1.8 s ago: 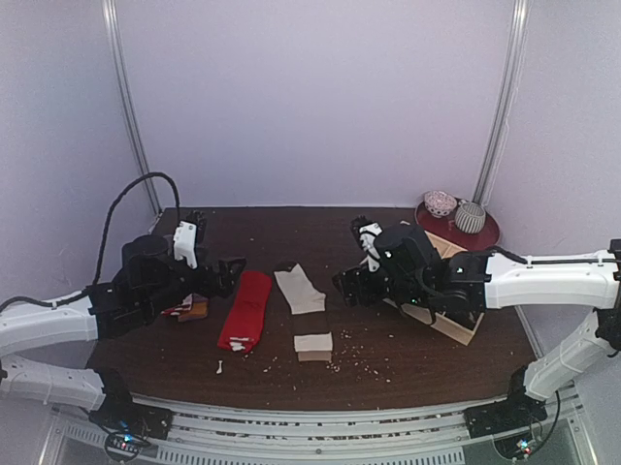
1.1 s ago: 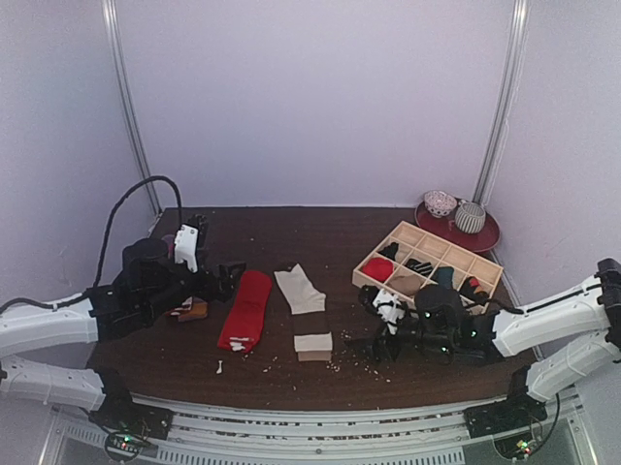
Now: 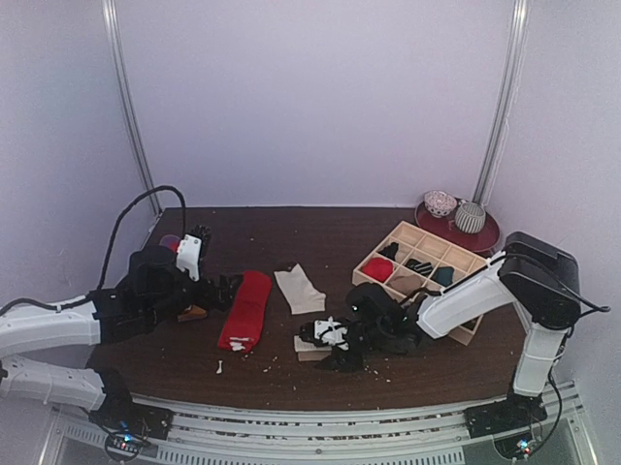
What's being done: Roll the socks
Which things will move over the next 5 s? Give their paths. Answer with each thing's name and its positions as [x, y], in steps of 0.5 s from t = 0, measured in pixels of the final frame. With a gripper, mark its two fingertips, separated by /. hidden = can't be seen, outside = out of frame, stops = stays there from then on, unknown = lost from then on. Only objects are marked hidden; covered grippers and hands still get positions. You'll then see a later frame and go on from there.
cream and brown socks: [305, 314] [306, 318] [308, 321] [309, 323] [311, 325] [312, 325] stops
robot's left gripper: [206, 262]/[241, 276] [227, 286]/[250, 305] [271, 328]/[284, 355] [291, 339]/[303, 372] [300, 355]/[306, 373] [310, 364]/[310, 364] [310, 362]/[310, 362] [311, 362]/[311, 362] [311, 362]/[311, 362] [311, 362]/[311, 362] [288, 340]/[305, 361]
robot's right gripper: [316, 364]/[317, 345] [311, 353]/[311, 352] [311, 360]/[311, 360] [311, 363]/[312, 363] [312, 366]/[312, 366] [313, 366]/[313, 366] [324, 357]/[327, 345] [326, 370]/[328, 353] [325, 361]/[330, 340] [318, 369]/[319, 354] [322, 366]/[322, 365]

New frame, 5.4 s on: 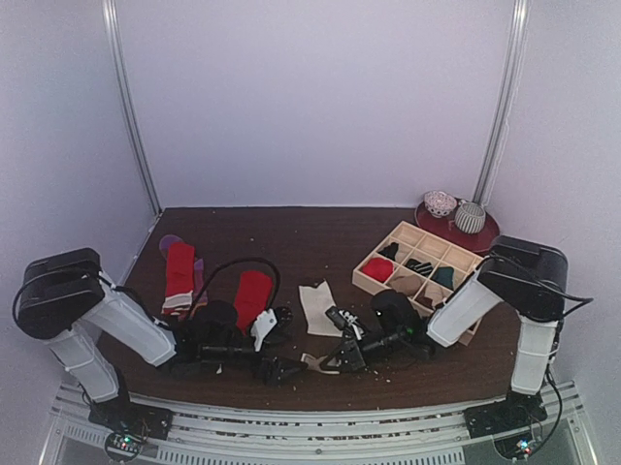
robot's left gripper: [296, 340]/[307, 367] [314, 358]/[317, 376] [316, 367]/[318, 373] [316, 369]/[316, 369] [317, 370]/[317, 370] [318, 371]/[318, 371] [318, 371]/[318, 371] [292, 359]/[302, 378] [299, 351]/[304, 375] [310, 361]/[312, 383] [318, 371]/[320, 384]
robot's right gripper: [322, 366]/[322, 366] [323, 369]/[323, 369] [323, 370]/[323, 370] [326, 360]/[329, 360] [337, 374]/[339, 361] [338, 377]/[338, 364] [332, 374]/[332, 362] [327, 367]/[327, 366] [325, 374]/[325, 374] [330, 376]/[331, 376] [332, 377]/[332, 377]

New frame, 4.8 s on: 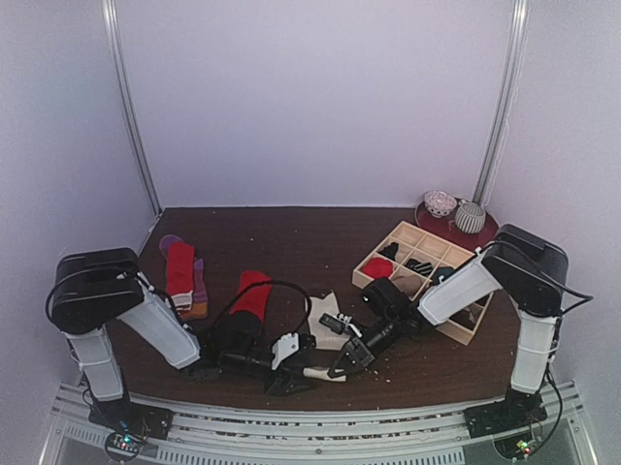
robot's left gripper: [316, 369]/[318, 386] [321, 376]/[321, 376] [317, 375]/[317, 375] [318, 374]/[318, 374] [317, 374]/[317, 374] [317, 374]/[317, 374] [316, 374]/[316, 374] [296, 354]/[304, 366] [303, 348]/[308, 372] [314, 358]/[319, 380] [320, 370]/[320, 370]
robot's right gripper: [331, 376]/[332, 376] [332, 377]/[333, 377] [347, 359]/[352, 340] [339, 380]/[340, 354] [334, 380]/[336, 362] [329, 371]/[332, 349] [329, 378]/[330, 364] [321, 369]/[322, 365] [327, 368]/[327, 367] [333, 373]/[334, 373] [333, 375]/[336, 375]

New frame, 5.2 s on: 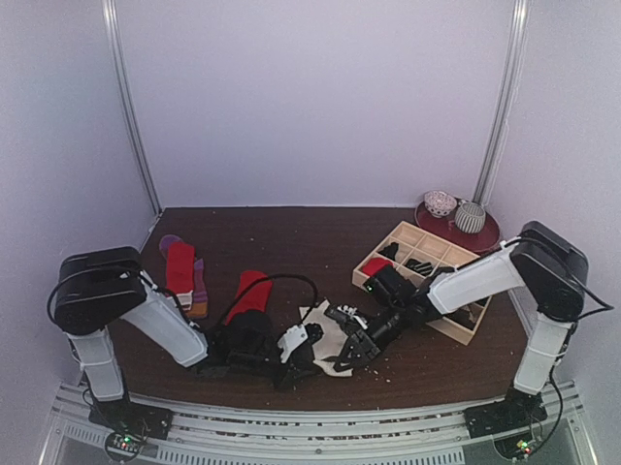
cream and brown socks: [325, 339] [318, 339] [317, 339] [315, 338] [311, 338] [314, 343] [316, 343] [314, 341] [313, 339] [310, 337] [309, 344]
robot's left gripper: [320, 370]/[320, 370] [306, 373]/[306, 373] [309, 374]/[309, 374] [295, 364]/[302, 376] [287, 336]/[295, 362] [310, 361]/[313, 377] [314, 368]/[314, 368] [311, 367]/[311, 367] [311, 367]/[311, 367] [283, 349]/[296, 372] [297, 349]/[305, 377]
robot's right gripper: [336, 368]/[340, 366] [332, 389]/[333, 369] [327, 374]/[329, 357] [319, 371]/[321, 366] [316, 370]/[318, 368] [320, 375]/[322, 374] [328, 367]/[332, 362] [324, 377]/[324, 356] [326, 374]/[326, 360] [319, 366]/[320, 361] [317, 376]/[318, 374]

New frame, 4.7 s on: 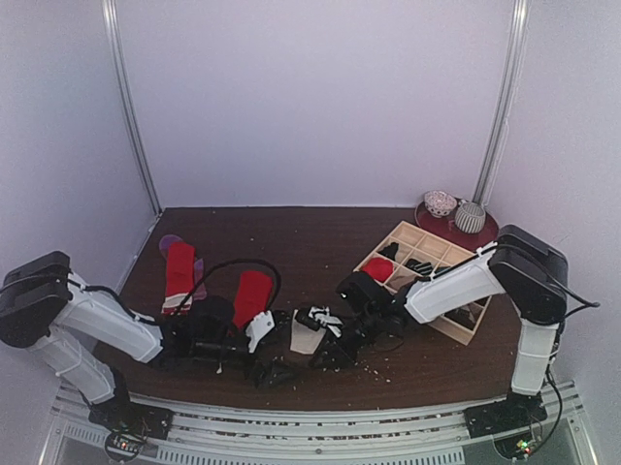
cream and brown socks: [309, 337] [310, 348] [315, 346] [314, 346] [312, 347] [311, 346] [307, 348] [306, 354] [309, 357] stops
robot's left gripper: [289, 340]/[299, 372] [299, 358]/[304, 379] [309, 368]/[309, 369] [308, 370]/[308, 371] [308, 372]/[308, 373] [308, 372]/[308, 373] [287, 358]/[293, 373] [290, 359]/[296, 380] [296, 371]/[299, 382] [307, 373]/[307, 374] [299, 375]/[300, 376]
robot's right gripper: [312, 367]/[314, 364] [320, 378]/[321, 377] [322, 372]/[325, 369] [325, 383]/[325, 363] [329, 371]/[330, 350] [327, 371]/[327, 357] [317, 365]/[317, 360] [313, 377]/[314, 373] [314, 379]/[316, 376] [326, 372]/[331, 360] [328, 375]/[327, 352]

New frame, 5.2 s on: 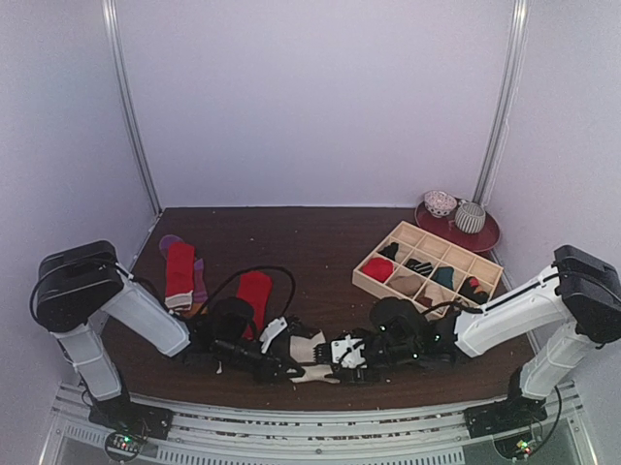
cream and brown socks: [310, 357] [310, 357] [308, 359] [308, 356] [310, 356] [319, 356] [328, 360] stops
robot's left gripper: [301, 375]/[301, 375] [302, 376]/[302, 377] [281, 354]/[288, 366] [290, 357]/[296, 379] [298, 366]/[300, 374] [308, 367]/[309, 371] [317, 375]/[318, 378] [318, 377]/[319, 380] [318, 375]/[319, 379] [306, 335]/[313, 359] [315, 358]/[318, 382]
robot's right gripper: [326, 374]/[325, 352] [320, 380]/[319, 363] [313, 374]/[314, 367] [312, 372]/[314, 368] [314, 374]/[315, 370] [320, 374]/[323, 365] [333, 360]/[336, 337] [336, 372]/[340, 350] [336, 377]/[338, 369] [328, 374]/[330, 370] [331, 373]/[333, 371]

